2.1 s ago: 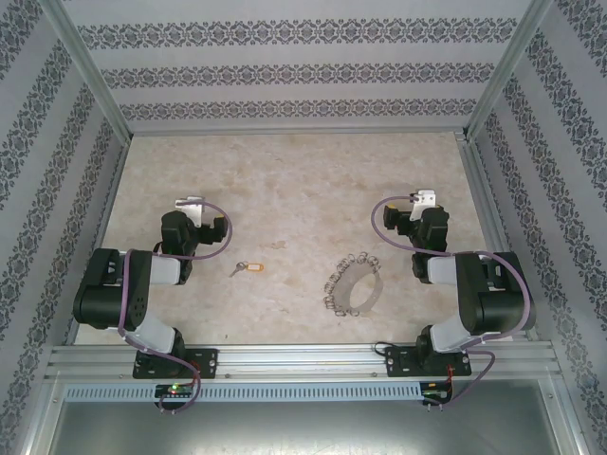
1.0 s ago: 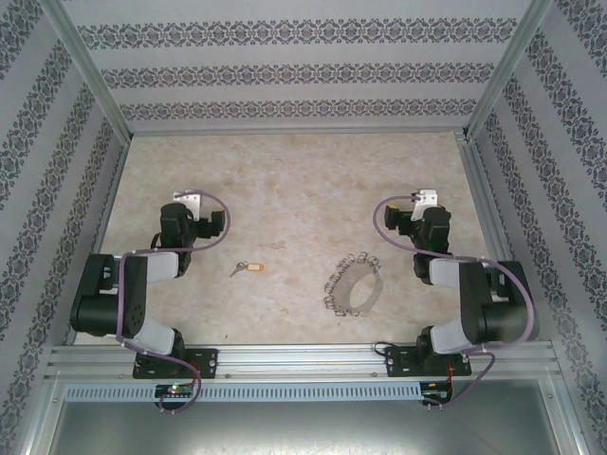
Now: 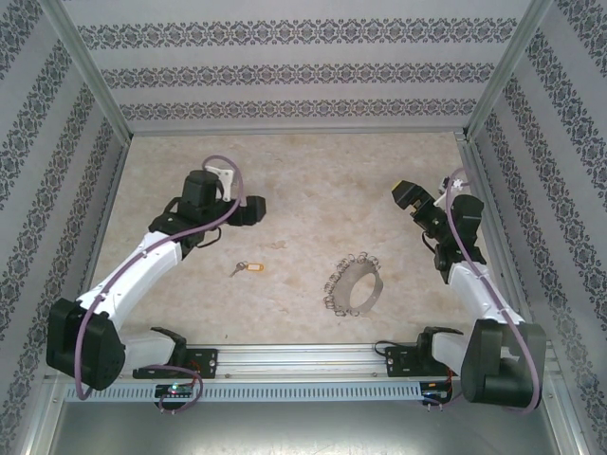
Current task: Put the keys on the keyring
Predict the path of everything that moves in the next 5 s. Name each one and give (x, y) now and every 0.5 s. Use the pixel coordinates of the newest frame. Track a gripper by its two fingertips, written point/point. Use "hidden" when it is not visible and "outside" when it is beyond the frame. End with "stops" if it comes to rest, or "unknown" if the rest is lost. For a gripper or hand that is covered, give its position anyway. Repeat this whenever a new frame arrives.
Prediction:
robot's left gripper: (230, 201)/(261, 203) (304, 232)/(325, 244) (359, 266)/(369, 274) (376, 268)/(382, 272) (377, 263)/(381, 266) (375, 267)/(380, 271) (369, 267)/(375, 272) (368, 267)/(375, 272) (369, 266)/(375, 271) (372, 264)/(377, 269) (373, 263)/(373, 263)
robot's right gripper: (396, 184)/(411, 198) (395, 207)/(413, 227) (405, 207)/(424, 230) stops

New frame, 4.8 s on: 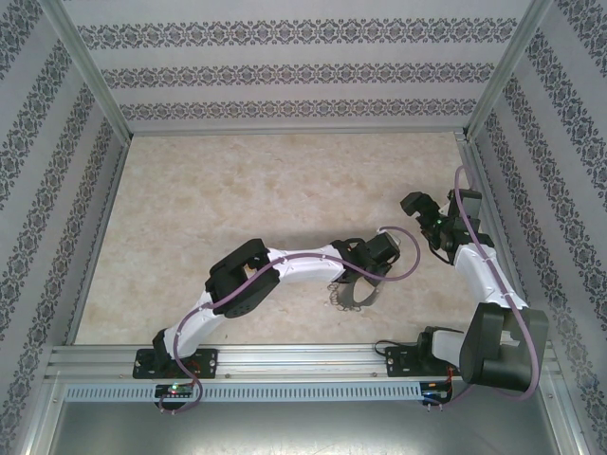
metal plate with keyrings: (356, 282) (340, 296) (326, 285) (316, 270) (320, 259) (317, 246) (299, 208) (272, 194) (250, 186) (236, 177) (235, 177)
robot's left gripper: (375, 264)/(375, 264) (355, 270)/(355, 270) (326, 258)/(326, 259) (320, 242)/(320, 242) (319, 231)/(319, 231) (308, 221)/(308, 221) (286, 191)/(286, 191) (259, 173)/(259, 173) (231, 165)/(232, 165) (219, 161)/(219, 161) (217, 164)/(218, 164)
robot's right gripper: (406, 203)/(424, 226) (408, 205)/(427, 228) (393, 222)/(410, 241) (371, 227)/(391, 242) (365, 219)/(384, 232) (358, 223)/(376, 232) (319, 251)/(335, 249) (279, 262)/(288, 257) (261, 260)/(267, 255) (247, 260)/(252, 256) (242, 264)/(247, 259)

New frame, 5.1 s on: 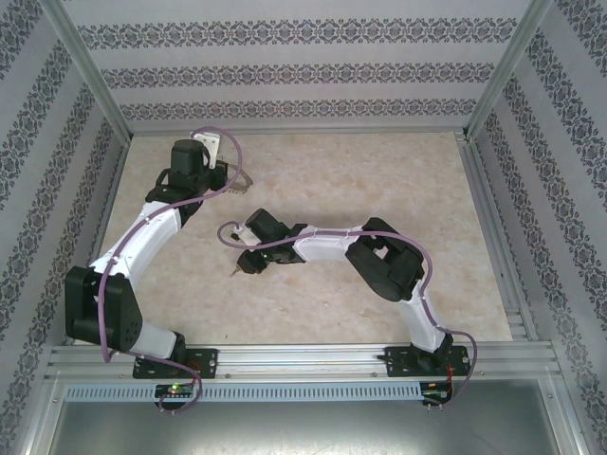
metal plate with keyrings: (235, 177) (234, 184) (241, 182) (268, 198) (286, 214) (304, 229) (311, 235) stops
key with yellow tag: (247, 268) (246, 268) (273, 262) (317, 232) (321, 227) (324, 221) (322, 220) (317, 222) (319, 219) (315, 216) (314, 215)
robot's left gripper: (217, 164)/(218, 164) (217, 164)/(218, 164) (221, 163)/(221, 163) (261, 185)/(261, 185) (286, 206)/(286, 206) (301, 216)/(301, 216) (306, 217)/(306, 217) stops
robot's right gripper: (242, 265)/(247, 260) (244, 261)/(244, 261) (271, 252)/(272, 252) (320, 222)/(321, 222) (339, 213)/(339, 213) (328, 211)/(328, 210) (321, 215)/(321, 215) (316, 219)/(316, 218) (317, 215)/(317, 215) (314, 213)/(314, 212) (312, 213)/(313, 213)

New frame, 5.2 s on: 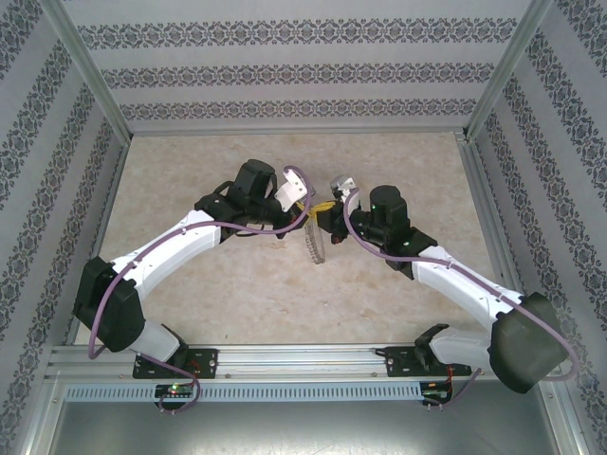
metal plate with keyrings: (313, 234) (314, 240) (311, 246) (310, 246) (310, 246) (310, 246) (310, 246) (310, 246) (310, 245) (311, 245) (314, 242)
key with yellow tag: (313, 214) (318, 214) (328, 214) (348, 214) (361, 220) stops
robot's left gripper: (309, 217)/(310, 217) (310, 217)/(310, 217) (312, 213)/(312, 213) (302, 197)/(314, 206) (308, 216)/(321, 221) (309, 219)/(321, 224) (308, 221)/(320, 226) (307, 224)/(318, 228) (309, 218)/(321, 223) (310, 217)/(318, 220) (315, 215)/(315, 215)
robot's right gripper: (312, 211)/(312, 211) (318, 207)/(318, 207) (326, 209)/(326, 209) (355, 205)/(355, 205) (365, 211)/(365, 211) stops

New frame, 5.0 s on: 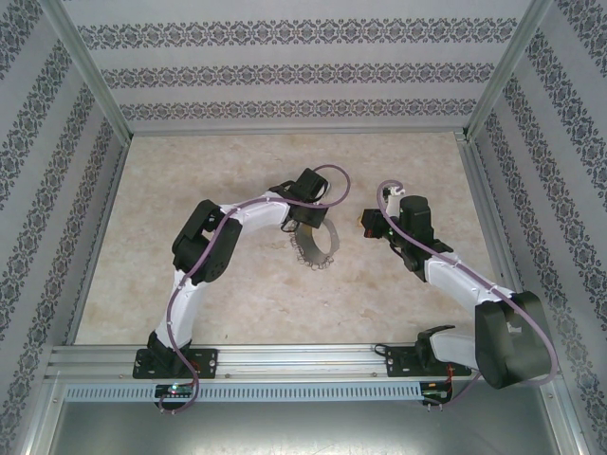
metal plate with keyrings: (314, 242) (311, 253) (305, 274) (305, 275) (305, 273) (304, 271) (303, 270) (303, 267) (302, 263) (301, 259) (297, 256)
key with yellow tag: (360, 222) (361, 223) (361, 226) (361, 227) (361, 227) (361, 227) (361, 227) (360, 225) (346, 229) (329, 233) (317, 232)
robot's left gripper: (315, 215)/(315, 215) (311, 230)/(311, 230) (307, 248)/(307, 248) (308, 247)/(310, 248) (311, 241)/(314, 244) (310, 243)/(314, 245) (308, 241)/(311, 243) (305, 239)/(306, 239) stops
robot's right gripper: (364, 212)/(364, 212) (365, 213)/(365, 213) (365, 217)/(365, 217) (365, 217)/(365, 217) (365, 217)/(365, 217) (365, 217)/(365, 217) (365, 217)/(365, 217) (364, 217)/(364, 217) (349, 214)/(349, 214) (329, 227)/(329, 227) (316, 228)/(316, 228)

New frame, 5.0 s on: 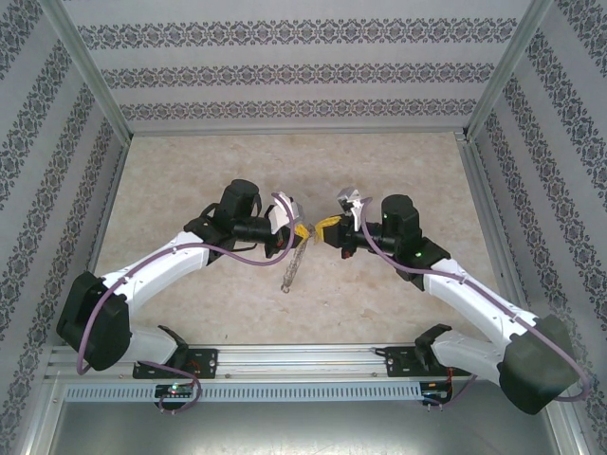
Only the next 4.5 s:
metal plate with keyrings: (297, 256) (313, 246) (314, 246) (313, 247) (311, 250) (307, 254) (304, 254) (308, 253) (310, 252) (309, 248)

